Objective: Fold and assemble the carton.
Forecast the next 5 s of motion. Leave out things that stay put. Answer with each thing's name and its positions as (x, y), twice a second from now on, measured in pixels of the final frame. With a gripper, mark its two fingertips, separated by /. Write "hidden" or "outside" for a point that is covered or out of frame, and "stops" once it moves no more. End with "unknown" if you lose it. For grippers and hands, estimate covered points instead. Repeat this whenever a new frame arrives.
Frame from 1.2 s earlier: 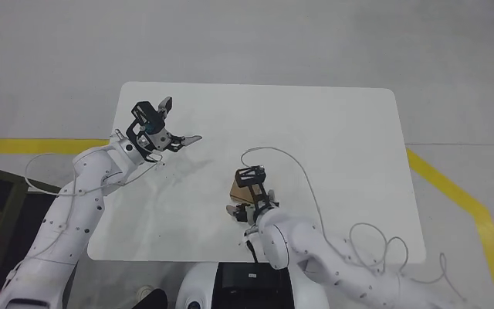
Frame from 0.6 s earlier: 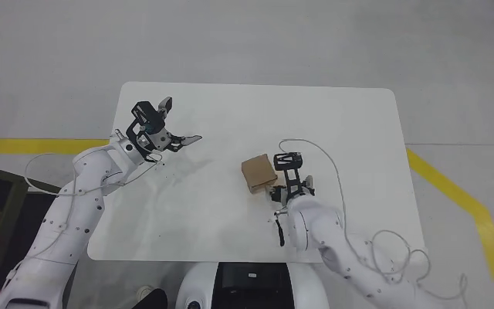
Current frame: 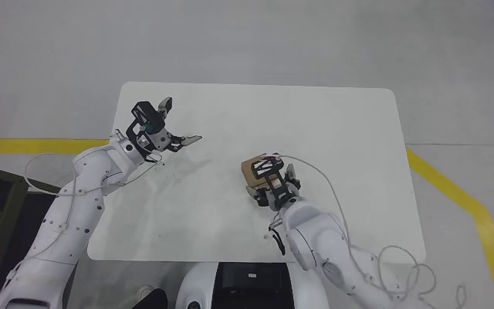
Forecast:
brown cardboard carton: (259, 173) (259, 173) (258, 172) (258, 171) (259, 169) (260, 167) (265, 154) (268, 138) (278, 141) (290, 149) (286, 153)
robot's right gripper: (245, 190)/(289, 169) (240, 195)/(280, 173) (244, 190)/(278, 174) (241, 190)/(281, 171) (241, 186)/(281, 170) (247, 179)/(276, 168) (254, 165)/(283, 161) (263, 147)/(285, 145) (276, 154)/(278, 147) (311, 170)/(280, 153) (330, 180)/(284, 159)

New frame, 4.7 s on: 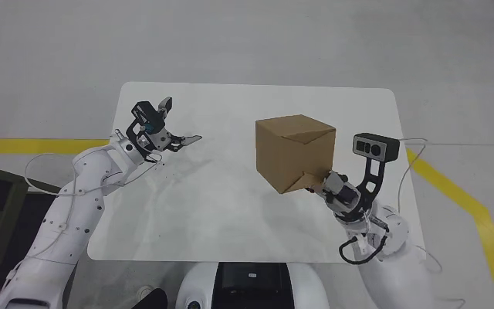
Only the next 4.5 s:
brown cardboard carton: (295, 152) (281, 154) (260, 164) (290, 166) (319, 165) (326, 168) (322, 171) (318, 175) stops
robot's right gripper: (325, 176)/(284, 156) (318, 176)/(279, 159) (258, 178)/(266, 171) (283, 173)/(304, 173) (318, 169)/(349, 170) (315, 173)/(346, 175) (304, 174)/(345, 177) (317, 158)/(362, 162) (362, 153)/(397, 162) (378, 150)/(409, 160)

